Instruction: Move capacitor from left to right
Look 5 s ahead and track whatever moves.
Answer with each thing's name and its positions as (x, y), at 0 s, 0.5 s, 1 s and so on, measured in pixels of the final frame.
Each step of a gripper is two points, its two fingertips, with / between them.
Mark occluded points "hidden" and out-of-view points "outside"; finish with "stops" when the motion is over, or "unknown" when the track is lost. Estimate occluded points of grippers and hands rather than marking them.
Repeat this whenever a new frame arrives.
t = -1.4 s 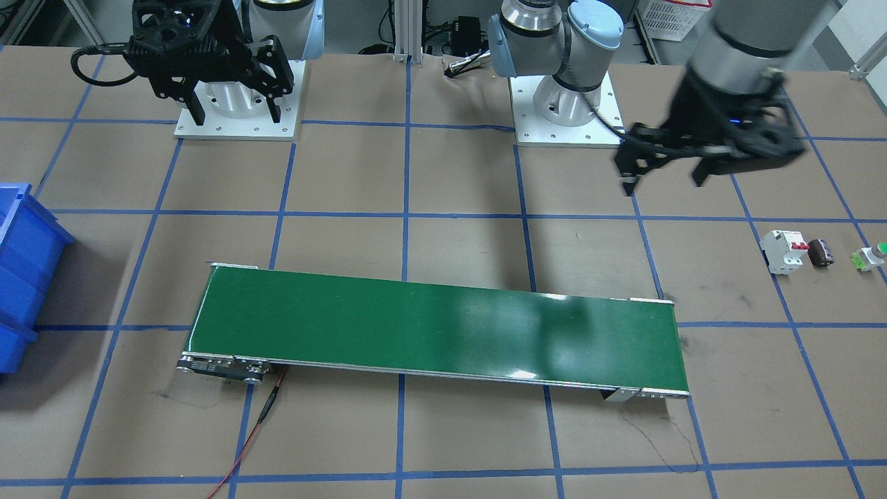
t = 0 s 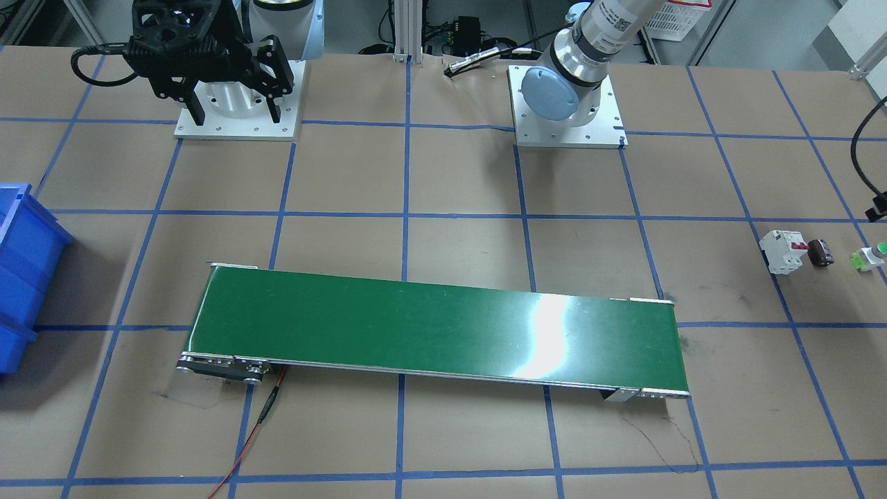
dark cylindrical capacitor: (820, 252) (820, 252) (820, 252) (820, 252) (820, 252) (820, 252) (820, 252) (823, 252) (834, 250) (808, 264) (772, 282)
robot's left gripper: outside/(867, 222) (884, 238)/(843, 243) (869, 252)/(829, 254) (861, 257)/(820, 254) (855, 257)/(816, 255) (838, 253)/(801, 252) (833, 251)/(800, 250) (819, 252)/(805, 251) (834, 248)/(821, 248) (861, 236)/(848, 237) (833, 265)/(817, 267)

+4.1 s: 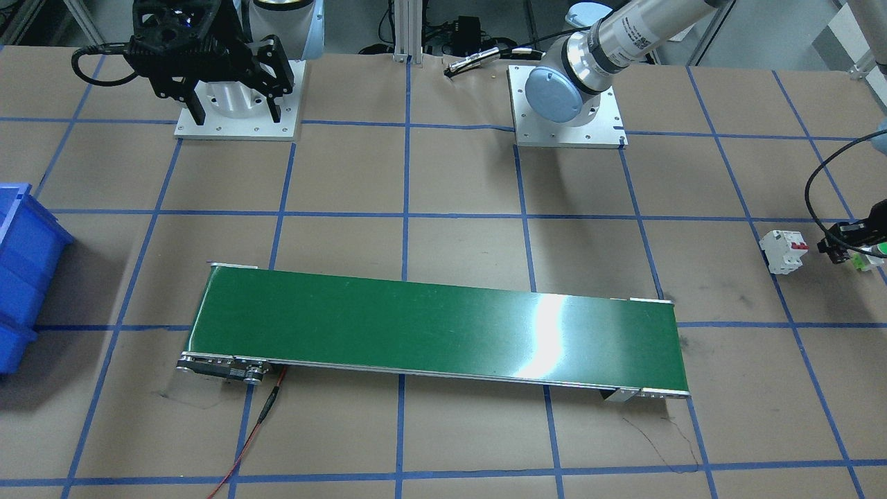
dark cylindrical capacitor: (836, 249) (800, 268) (765, 286) (728, 304) (673, 318) (640, 330) (638, 339) (625, 347) (603, 352) (576, 349) (548, 344)
robot's left gripper: (842, 247)/(828, 247) (862, 239)/(848, 241) (816, 272)/(800, 273) (725, 298)/(707, 299) (660, 306)/(642, 306) (638, 320)/(621, 319) (641, 332)/(623, 330) (638, 338)/(620, 337) (635, 361)/(597, 356) (619, 338)/(566, 334) (595, 256)/(537, 257)
robot's right gripper: (275, 121)/(206, 124) (275, 121)/(206, 124) (275, 121)/(206, 124) (275, 121)/(206, 124) (275, 121)/(206, 124) (275, 125)/(205, 127) (273, 143)/(204, 146) (276, 173)/(210, 176) (260, 234)/(197, 235) (255, 279)/(193, 284) (275, 313)/(221, 323)

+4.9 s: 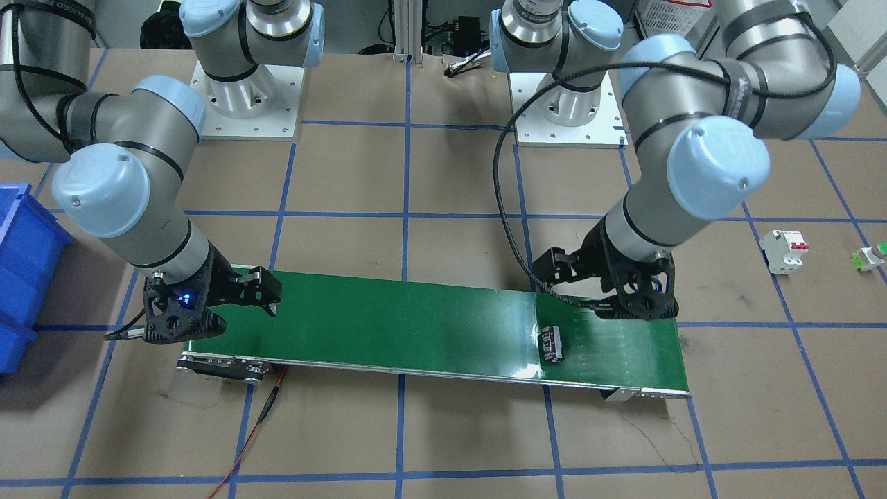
dark cylindrical capacitor: (550, 344) (527, 342) (503, 341) (478, 339) (449, 336) (421, 333) (396, 331) (371, 329) (347, 328) (323, 326) (296, 325)
robot's left gripper: (596, 264)/(539, 265) (598, 185)/(537, 185) (600, 167)/(539, 165) stops
robot's right gripper: (274, 312)/(219, 322) (280, 313)/(233, 323) (282, 313)/(236, 323) (282, 312)/(236, 321) (283, 311)/(237, 319) (283, 311)/(238, 320) (281, 312)/(235, 320) (281, 312)/(235, 319) (281, 312)/(235, 320) (281, 313)/(235, 319) (290, 314)/(244, 318)

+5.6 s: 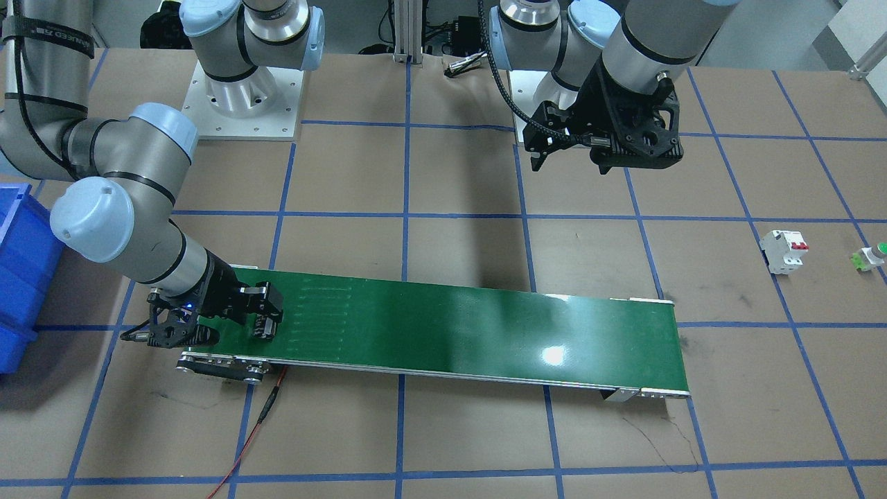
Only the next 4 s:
dark cylindrical capacitor: (265, 324) (244, 324) (175, 318) hidden hidden hidden hidden hidden hidden
robot's right gripper: (287, 315)/(244, 318) (268, 317)/(248, 318) (220, 316)/(199, 317) (76, 300)/(50, 304) outside outside outside (23, 234)/outside (147, 201)/(74, 209)

